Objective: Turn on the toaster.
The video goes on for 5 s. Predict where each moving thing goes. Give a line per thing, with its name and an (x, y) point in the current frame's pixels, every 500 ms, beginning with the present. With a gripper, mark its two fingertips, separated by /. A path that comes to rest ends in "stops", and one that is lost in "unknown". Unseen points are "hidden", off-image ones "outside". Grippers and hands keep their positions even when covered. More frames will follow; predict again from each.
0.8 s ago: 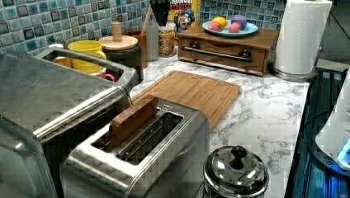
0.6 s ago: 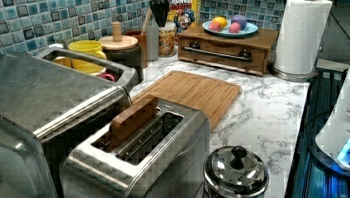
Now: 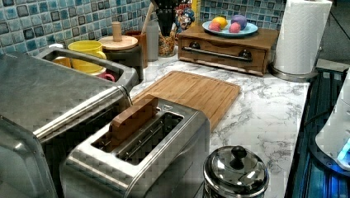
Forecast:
brown toy bread slice: (135, 124) (135, 124) (135, 124) (135, 124) (134, 124) (134, 126) (134, 128) (134, 130) (133, 133) (132, 136) (131, 139)
black robot gripper: (165, 36)/(167, 36) (169, 51)/(171, 51) (175, 69)/(177, 69) (185, 88)/(187, 87) (190, 96)/(192, 95) (187, 103)/(189, 102) (183, 109)/(186, 108) (181, 116)/(183, 115) (181, 120)/(184, 118) (181, 124)/(184, 122) (182, 127)/(184, 126)

